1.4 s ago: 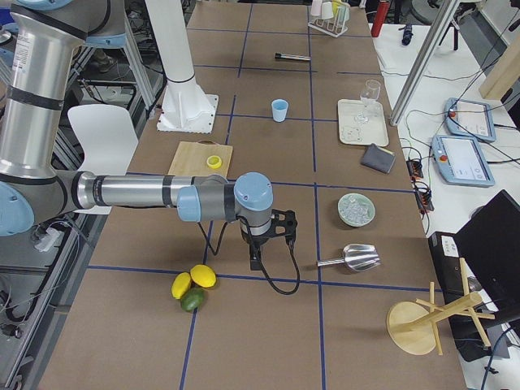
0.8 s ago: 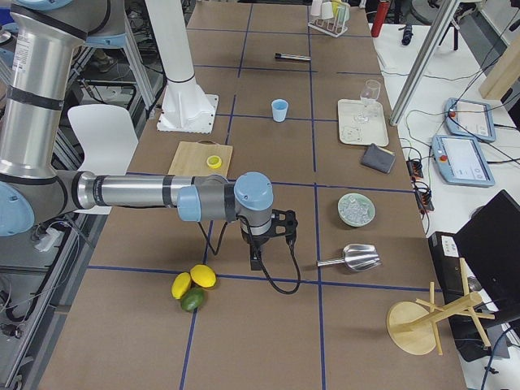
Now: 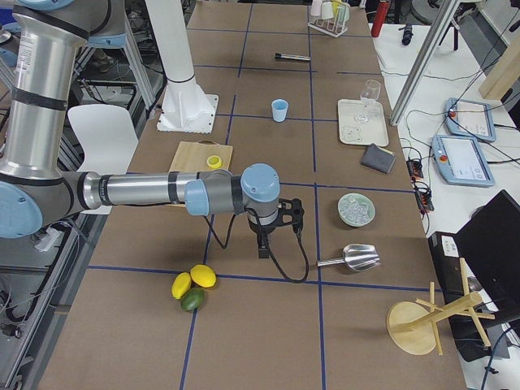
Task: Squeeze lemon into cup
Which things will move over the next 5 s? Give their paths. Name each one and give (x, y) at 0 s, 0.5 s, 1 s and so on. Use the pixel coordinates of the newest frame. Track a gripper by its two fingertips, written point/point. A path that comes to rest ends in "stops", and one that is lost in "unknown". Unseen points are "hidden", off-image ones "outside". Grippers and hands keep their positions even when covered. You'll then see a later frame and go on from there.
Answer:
robot's right gripper: (264, 225)/(265, 252) (277, 214)/(280, 240) (281, 195)/(289, 218) (268, 161)/(273, 179) (243, 143)/(243, 160) (225, 142)/(223, 158) (217, 147)/(214, 163) (217, 152)/(214, 168) (217, 156)/(214, 171) stops

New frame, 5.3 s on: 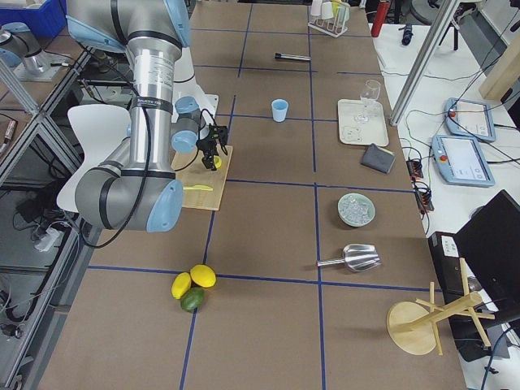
yellow lemon slice: (216, 162) (217, 160) (217, 158) (219, 144) (226, 128) (241, 108) (253, 98) (263, 98) (274, 99) (279, 99) hidden
robot's right gripper: (217, 157)/(215, 170) (217, 158)/(215, 169) (217, 155)/(216, 165) (219, 143)/(218, 149) (223, 134)/(221, 139) (238, 108)/(237, 112) (262, 88)/(261, 92) (281, 86)/(280, 89) (282, 95)/(281, 98) (281, 98)/(280, 101) (281, 94)/(279, 103)

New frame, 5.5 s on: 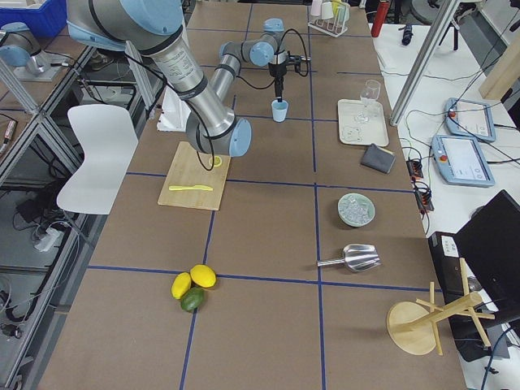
robot's left gripper: outside outside outside outside outside outside (306, 3)/(300, 8) (304, 28)/(300, 34) (303, 49)/(301, 55) (300, 58)/(298, 64) (299, 60)/(298, 65)
robot's right gripper: (281, 91)/(280, 102) (295, 100)/(298, 113) (314, 131)/(321, 146) (310, 187)/(317, 206) (285, 235)/(293, 260) (270, 248)/(275, 276) (265, 251)/(269, 280) (260, 254)/(264, 283) stops

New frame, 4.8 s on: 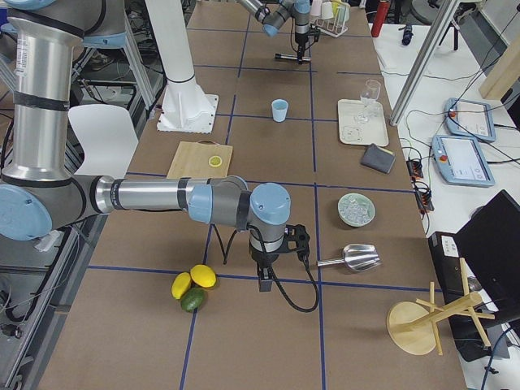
steel muddler with black tip: (292, 57) (295, 54) (298, 51) (302, 49) (306, 46) (309, 44) (296, 58) (284, 72) (283, 79) (283, 86) (281, 93)
robot's left gripper: (299, 60)/(298, 65) (302, 59)/(301, 61) (305, 54)/(304, 57) (317, 49)/(314, 51) (329, 37)/(325, 40) (315, 37)/(310, 39) (298, 47)/(291, 48) (287, 63)/(281, 64) (286, 72)/(281, 73) (286, 78)/(280, 79) (284, 85)/(279, 87)
robot's right gripper: (260, 256)/(263, 286) (260, 257)/(263, 287) (260, 257)/(262, 287) (256, 260)/(257, 290) (255, 262)/(256, 292) (256, 263)/(256, 294) (256, 264)/(255, 295) (255, 265)/(254, 297) stops

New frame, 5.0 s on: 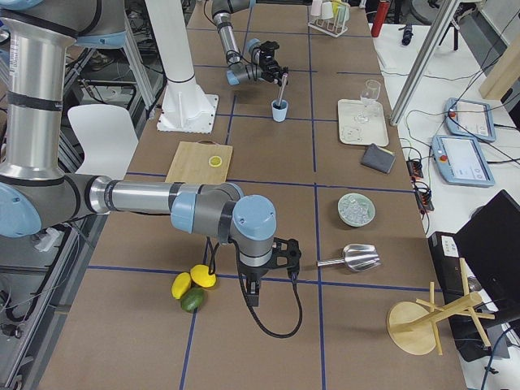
steel muddler with black tip: (281, 93) (288, 84) (295, 74) (302, 65) (304, 55) (306, 44) (308, 34) (301, 36) (293, 45) (286, 55) (285, 58)
robot's left gripper: (284, 85)/(279, 86) (283, 86)/(278, 87) (290, 71)/(285, 72) (305, 55)/(299, 57) (321, 54)/(316, 56) (327, 45)/(323, 47) (319, 37)/(316, 40) (309, 38)/(308, 41) (303, 47)/(303, 50) (293, 59)/(293, 62) (292, 62)/(291, 65)

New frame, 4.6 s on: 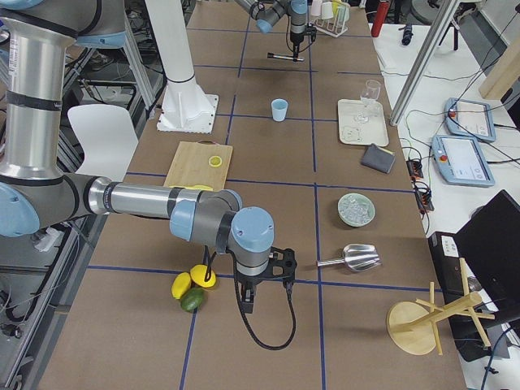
robot's left gripper: (293, 60)/(292, 63) (292, 62)/(291, 65) (293, 57)/(292, 66) (308, 35)/(303, 45) outside/(305, 8) outside/(285, 2) outside stops
robot's right gripper: (250, 273)/(247, 305) (250, 273)/(248, 305) (251, 273)/(249, 304) (252, 272)/(250, 303) (253, 271)/(251, 303) (254, 270)/(252, 301) (256, 266)/(255, 297) (258, 259)/(259, 289) (258, 257)/(260, 286) stops

